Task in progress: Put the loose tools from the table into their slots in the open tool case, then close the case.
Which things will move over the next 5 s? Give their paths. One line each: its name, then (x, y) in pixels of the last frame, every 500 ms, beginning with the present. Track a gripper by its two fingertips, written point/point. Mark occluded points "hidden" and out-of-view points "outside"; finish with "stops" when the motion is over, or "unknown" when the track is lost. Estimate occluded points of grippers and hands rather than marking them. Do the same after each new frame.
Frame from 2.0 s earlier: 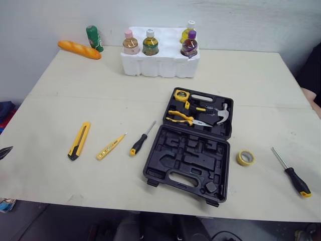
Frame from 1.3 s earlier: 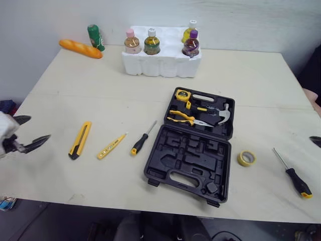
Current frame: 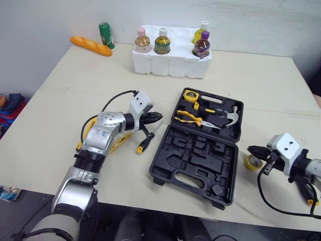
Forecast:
black plastic tool case: (200, 146) (200, 146) (200, 145) (200, 147) (189, 151) (179, 154) (172, 154) (172, 154) (173, 155) (171, 154) (170, 154)
black and yellow screwdriver: (148, 140) (148, 140) (148, 140) (147, 140) (146, 140) (139, 143) (133, 144) (133, 145) (134, 145) (131, 145) (131, 145)
black and yellow screwdriver: (302, 183) (302, 184) (303, 184) (302, 184) (301, 183) (298, 180) (299, 180) (299, 180) (299, 180) (296, 177) (296, 176)
yellow voltage tester pen: (118, 144) (118, 144) (118, 144) (118, 144) (117, 144) (113, 145) (114, 145) (114, 145) (114, 145) (112, 146) (112, 146)
left gripper: (162, 115)/(163, 117) (168, 117)/(169, 119) (171, 120)/(171, 122) (170, 123)/(170, 125) (158, 128)/(158, 130) (147, 132)/(147, 135) (141, 133)/(140, 136) (83, 125)/(94, 132) (26, 118)/(46, 129) (25, 126)/(31, 128) (63, 124)/(75, 135)
right gripper: (248, 147)/(247, 149) (241, 144)/(240, 146) (237, 143)/(236, 145) (236, 144)/(235, 146) (224, 144)/(224, 147) (212, 144)/(212, 146) (206, 144)/(206, 146) (263, 130)/(254, 141) (320, 115)/(303, 136) outside (265, 118)/(252, 143)

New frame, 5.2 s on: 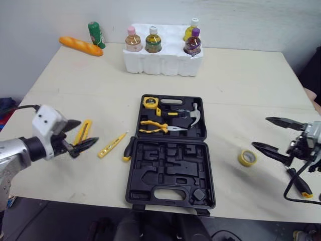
black plastic tool case: (171, 154) (173, 155) (176, 155) (177, 155) (181, 156) (185, 157) (190, 158) stops
black and yellow screwdriver: (131, 145) (133, 144) (135, 144) (135, 143) (137, 142) (131, 139) (124, 135) (132, 126) (165, 135) (175, 147) (176, 148)
black and yellow screwdriver: (296, 176) (298, 179) (301, 182) (302, 183) stops
yellow voltage tester pen: (112, 146) (115, 144) (117, 143) stops
left gripper: (81, 122)/(99, 138) (101, 129)/(116, 145) (120, 136)/(134, 153) (126, 135)/(139, 152) (131, 138)/(143, 154) (128, 137)/(137, 148) (122, 135)/(128, 141) (129, 124)/(134, 134) (160, 131)/(161, 144) (171, 143)/(170, 152) (172, 143)/(171, 153)
right gripper: (265, 118)/(252, 143) (256, 119)/(244, 145) (246, 119)/(235, 146) (244, 120)/(234, 148) (242, 122)/(232, 149) (241, 125)/(232, 152) (240, 129)/(231, 156) (268, 128)/(255, 155) (274, 133)/(260, 159) (279, 128)/(263, 155) (274, 129)/(259, 156)

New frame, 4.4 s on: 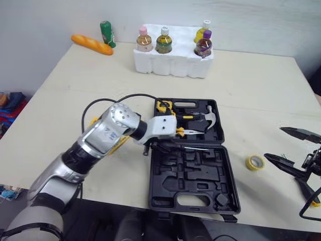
black and yellow screwdriver: (175, 147) (176, 148) (176, 148) (176, 149) (176, 150) (176, 151) (175, 151) (173, 154) (175, 155) (172, 155) (171, 155)
black and yellow screwdriver: (303, 184) (303, 184) (303, 184) (303, 184) (303, 184) (303, 184) (302, 184) (297, 183) (304, 189) (301, 187) (299, 185)
yellow voltage tester pen: (119, 143) (119, 143) (119, 143) (119, 143) (119, 143) (119, 143) (119, 144) (119, 147) (120, 147) (117, 148) (116, 149)
left gripper: (171, 143)/(170, 152) (172, 143)/(171, 152) (172, 144)/(172, 153) (174, 144)/(174, 152) (180, 142)/(179, 149) (186, 139)/(184, 145) (180, 148)/(180, 151) (177, 152)/(176, 154) (130, 118)/(135, 128) (36, 123)/(54, 134) (21, 146)/(28, 148)
right gripper: (279, 128)/(264, 155) (275, 129)/(260, 156) (271, 130)/(256, 157) (267, 131)/(252, 158) (268, 133)/(253, 159) (268, 136)/(253, 160) (265, 137)/(250, 161) (260, 139)/(245, 163) (289, 135)/(269, 156) outside outside

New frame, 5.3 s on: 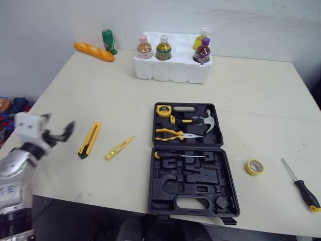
black and yellow screwdriver: (304, 189) (302, 187) (303, 188) (303, 188) (289, 176) (248, 141) (226, 151) (204, 160) (199, 161) stops
left gripper: (50, 114)/(74, 121) (149, 115)/(161, 140) (168, 133)/(175, 164) (180, 142)/(182, 177) (174, 142)/(175, 176) (159, 139)/(157, 171) (149, 143)/(150, 173) (139, 147)/(144, 175) stops
right gripper: outside (320, 182)/(317, 199) (319, 186)/(305, 197) (316, 193)/(297, 198) (296, 183)/(287, 188) (256, 142)/(252, 153) (233, 149)/(230, 159) (211, 155)/(208, 166) (205, 155)/(203, 166) (206, 151)/(204, 165) (208, 144)/(205, 168)

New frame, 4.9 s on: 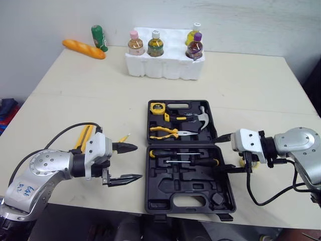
black plastic tool case: (186, 159) (186, 159) (185, 159) (182, 159) (185, 160) (184, 160) (179, 158) (179, 158) (183, 160) stops
black and yellow screwdriver: (169, 154) (169, 154) (169, 153) (165, 154) (168, 154) (167, 155) (162, 154) (162, 154) (165, 154) stops
black and yellow screwdriver: (199, 162) (199, 162) (198, 162) (195, 162) (198, 163) (197, 162) (192, 160) (192, 160) (196, 162) stops
yellow voltage tester pen: (114, 147) (114, 147) (114, 147) (111, 149) (112, 149) (110, 150) (105, 152) (105, 152) (108, 151) stops
left gripper: (138, 148)/(143, 176) (140, 146)/(145, 174) (141, 146)/(145, 174) (141, 144)/(145, 172) (72, 130)/(90, 147) (31, 122)/(56, 132) outside (39, 137)/(47, 143) (84, 141)/(99, 158) (97, 143)/(113, 157) (104, 146)/(115, 156)
right gripper: (212, 141)/(210, 170) (189, 157)/(189, 160) (189, 158)/(188, 161) (185, 158)/(185, 162) (270, 142)/(259, 154) (320, 132)/(303, 149) outside outside (254, 118)/(242, 142) (232, 129)/(224, 157) (227, 130)/(220, 159)

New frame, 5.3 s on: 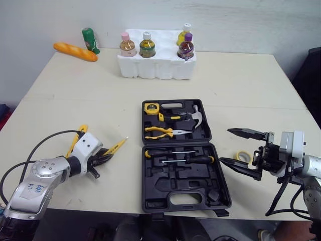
yellow voltage tester pen: (111, 151) (153, 136) (169, 162) (174, 171) (169, 167) stops
left gripper: (109, 150)/(113, 155) (142, 135)/(142, 146) (168, 158)/(165, 167) (169, 166)/(170, 176) (166, 162)/(166, 172) (165, 162)/(164, 173) (168, 164)/(166, 175) (170, 166)/(169, 173) (171, 169)/(169, 174) (170, 175)/(168, 178) (171, 174)/(170, 177)
right gripper: (227, 130)/(219, 159) (229, 139)/(222, 168) (240, 141)/(233, 169) (249, 153)/(242, 181) (251, 157)/(245, 185) (249, 153)/(241, 181) (243, 149)/(235, 177) (240, 149)/(231, 177) (237, 149)/(229, 177) stops

